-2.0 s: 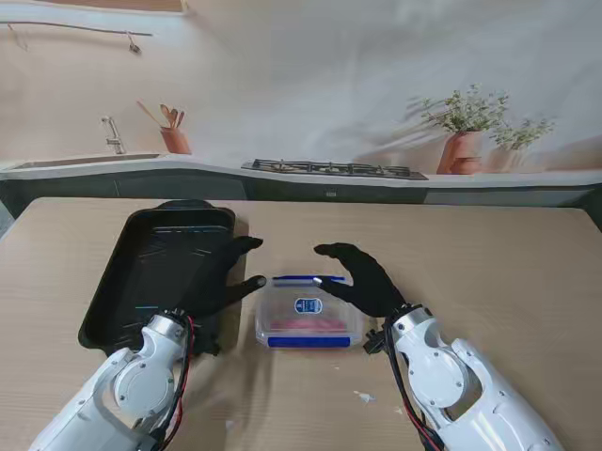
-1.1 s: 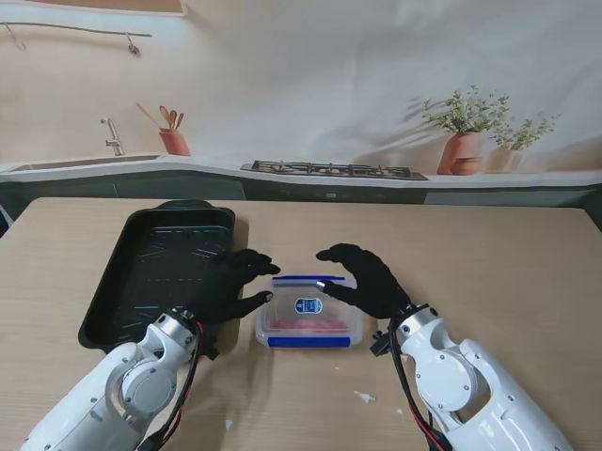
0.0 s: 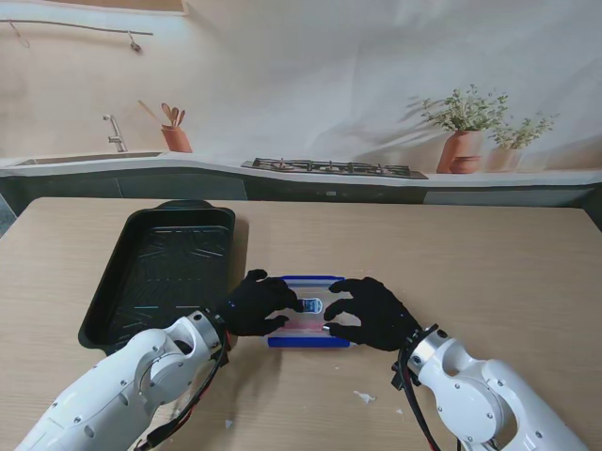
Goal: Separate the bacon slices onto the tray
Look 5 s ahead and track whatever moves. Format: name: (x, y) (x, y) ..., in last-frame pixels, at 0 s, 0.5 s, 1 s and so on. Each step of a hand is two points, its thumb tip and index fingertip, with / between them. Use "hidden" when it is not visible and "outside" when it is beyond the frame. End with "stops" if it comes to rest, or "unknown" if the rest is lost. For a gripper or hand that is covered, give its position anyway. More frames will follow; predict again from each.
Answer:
right hand: (325, 327)/(326, 317) (315, 343)/(321, 335) (316, 345)/(323, 336) (314, 344)/(320, 336) (312, 347)/(319, 338) (311, 349)/(320, 340) (311, 355)/(324, 342) (314, 339)/(325, 326) (319, 307)/(323, 297) (323, 282)/(321, 274) (326, 282)/(323, 275)

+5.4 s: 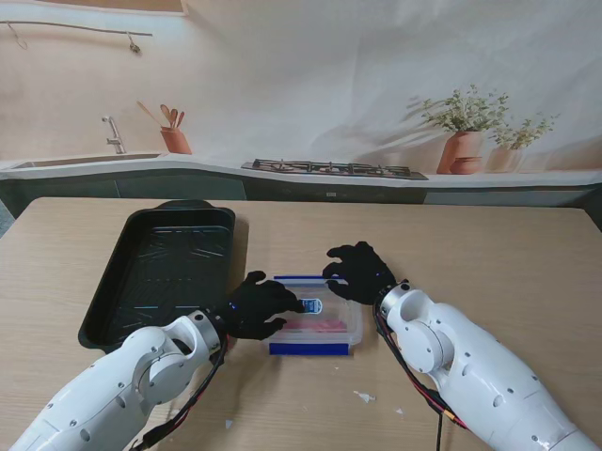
left hand: (284, 321)/(303, 310) (284, 322)/(301, 311) (282, 322)/(298, 310) (273, 309)/(265, 301) (268, 308)/(249, 301) (267, 310)/(246, 304) (267, 312)/(248, 305) stops
right hand: (328, 283)/(325, 275) (330, 284)/(326, 275) (331, 285)/(327, 275) (330, 282)/(327, 269) (346, 275)/(354, 269) (357, 288)/(370, 283) (354, 294)/(369, 288) (349, 295)/(366, 290) (343, 296)/(362, 292) stops

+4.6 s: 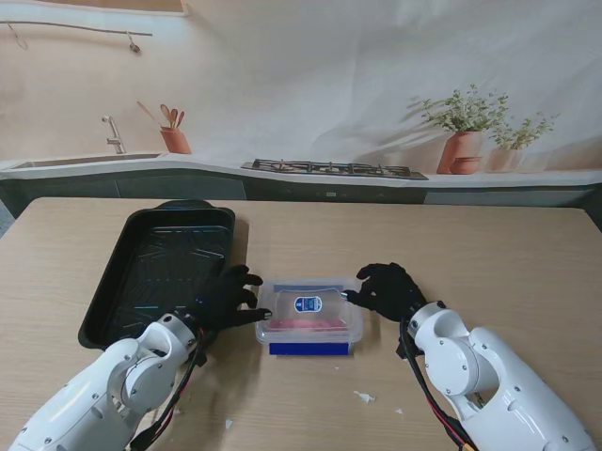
clear plastic lid with blue label: (309, 307) (309, 308) (309, 308) (309, 308) (309, 308) (309, 307) (313, 307) (314, 307) (314, 307) (317, 308) (324, 308)
left hand: (270, 315)/(253, 305) (271, 314)/(252, 306) (269, 320)/(252, 311) (268, 320)/(252, 312) (269, 317)/(253, 308) (271, 315)/(254, 305) (273, 315)/(256, 304) (276, 315)/(258, 303) (278, 315)/(259, 303) (280, 318)/(262, 304) (281, 319)/(268, 308)
right hand: (343, 294)/(362, 290) (343, 295)/(362, 292) (343, 295)/(362, 292) (343, 295)/(362, 292) (344, 294)/(362, 292) (345, 291)/(364, 289) (348, 288)/(367, 288) (357, 289)/(375, 291) (362, 292)/(379, 295) stops

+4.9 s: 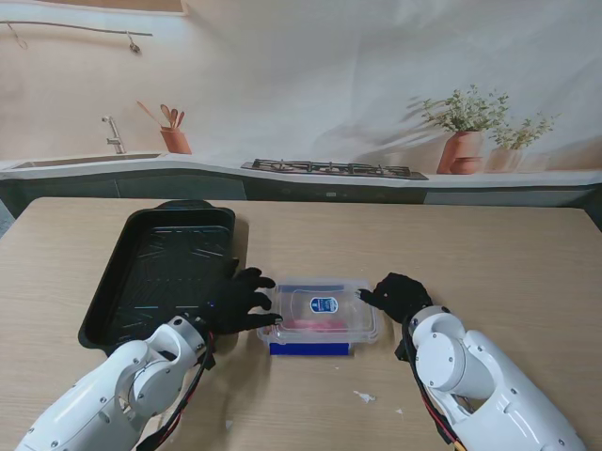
clear plastic lid with blue label: (324, 308) (327, 308) (328, 308) (330, 307) (329, 305) (328, 303) (326, 299) (328, 295) (337, 289) (359, 285) (390, 274)
left hand: (280, 319)/(268, 307) (282, 320)/(270, 310) (283, 323)/(272, 312) (284, 324)/(273, 314) (285, 323)/(273, 314) (284, 322)/(271, 312) (281, 315)/(269, 303) (273, 302)/(269, 279) (272, 300)/(267, 277) (274, 302)/(269, 278) (277, 304)/(271, 280)
right hand: (358, 293)/(376, 297) (360, 295)/(377, 298) (360, 297)/(378, 301) (362, 299)/(381, 303) (364, 299)/(383, 302) (363, 295)/(381, 297) (361, 290)/(380, 292) (363, 283)/(381, 287) (370, 272)/(387, 278) (388, 262)/(405, 268) (423, 258)/(439, 265)

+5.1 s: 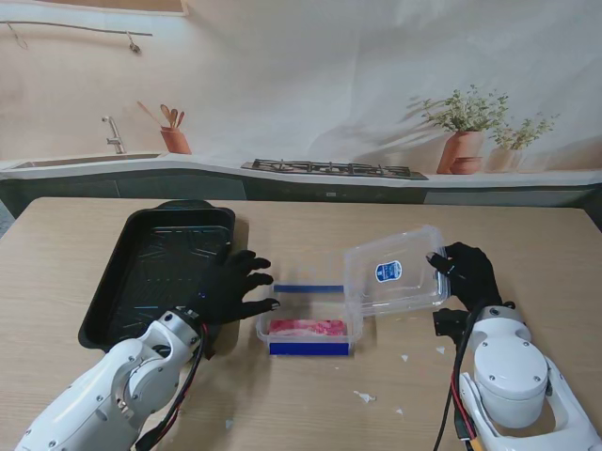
clear plastic lid with blue label: (395, 272) (424, 282) (429, 303) (435, 301) (424, 315) stops
left hand: (277, 304)/(272, 280) (281, 306)/(275, 282) (281, 306)/(275, 282) (281, 307)/(276, 283) (281, 308)/(276, 284) (279, 308)/(276, 281) (277, 308)/(277, 279) (277, 310)/(276, 280) (277, 312)/(275, 286) (299, 313)/(296, 300) (318, 308)/(311, 300)
right hand: (429, 257)/(445, 264) (453, 267)/(468, 274) (465, 291)/(481, 295) (473, 296)/(490, 287) (468, 296)/(495, 283) (425, 290)/(439, 264) (386, 291)/(389, 253) (357, 319)/(354, 271) (349, 326)/(342, 280) stops

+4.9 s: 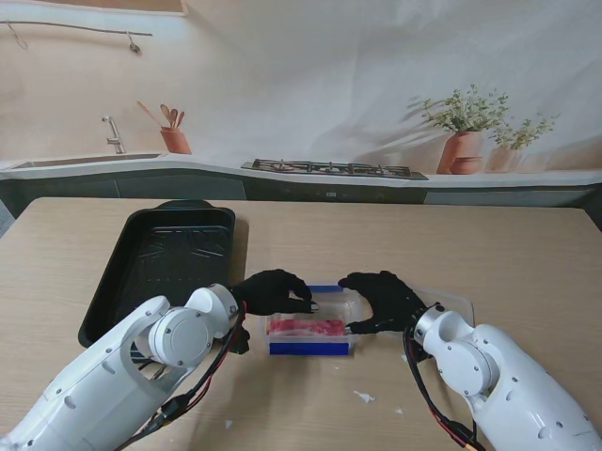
left hand: (316, 307)/(309, 299) (325, 314)/(318, 306) (332, 318)/(323, 313) (337, 322)/(325, 318) (338, 323)/(326, 319) (338, 324)/(326, 320) (338, 324)/(325, 320) (336, 323)/(325, 319) (325, 332)/(323, 320) (314, 336)/(322, 323) (311, 336)/(322, 324)

